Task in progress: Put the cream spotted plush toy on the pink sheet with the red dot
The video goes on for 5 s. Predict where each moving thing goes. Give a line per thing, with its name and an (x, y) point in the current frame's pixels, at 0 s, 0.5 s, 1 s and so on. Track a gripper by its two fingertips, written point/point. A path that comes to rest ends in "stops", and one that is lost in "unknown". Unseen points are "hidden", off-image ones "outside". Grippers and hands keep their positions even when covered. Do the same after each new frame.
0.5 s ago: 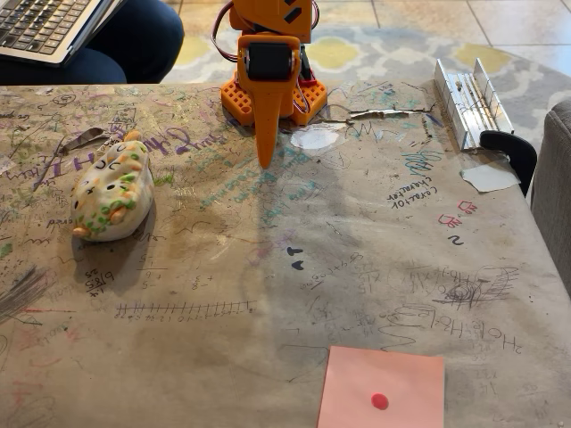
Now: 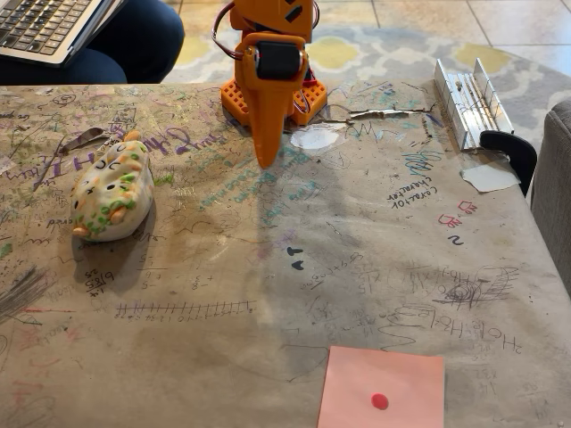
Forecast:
cream spotted plush toy: (112, 190) (112, 190) (112, 190) (112, 190) (120, 167) (128, 145) (134, 127) hidden hidden hidden (327, 421)
orange robot gripper: (263, 169)/(268, 165) (199, 155)/(228, 160) (134, 142)/(187, 154) (70, 128)/(147, 149) (86, 135)/(149, 148) (101, 142)/(150, 148) (114, 147)/(152, 147) outside outside outside (260, 184)/(325, 187)

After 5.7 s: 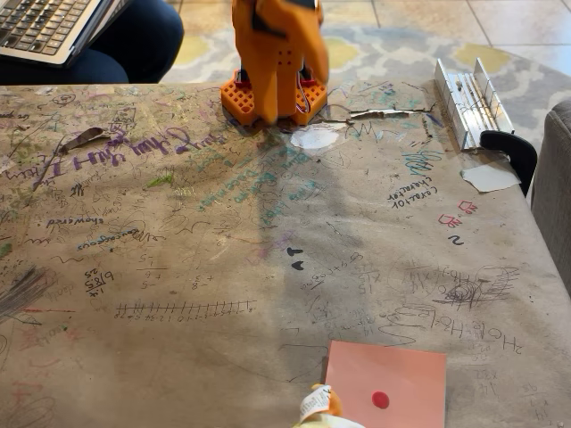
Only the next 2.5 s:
orange robot gripper: (270, 124)/(323, 83) (261, 172)/(303, 143) (271, 178)/(332, 158) (278, 183)/(354, 170) stops

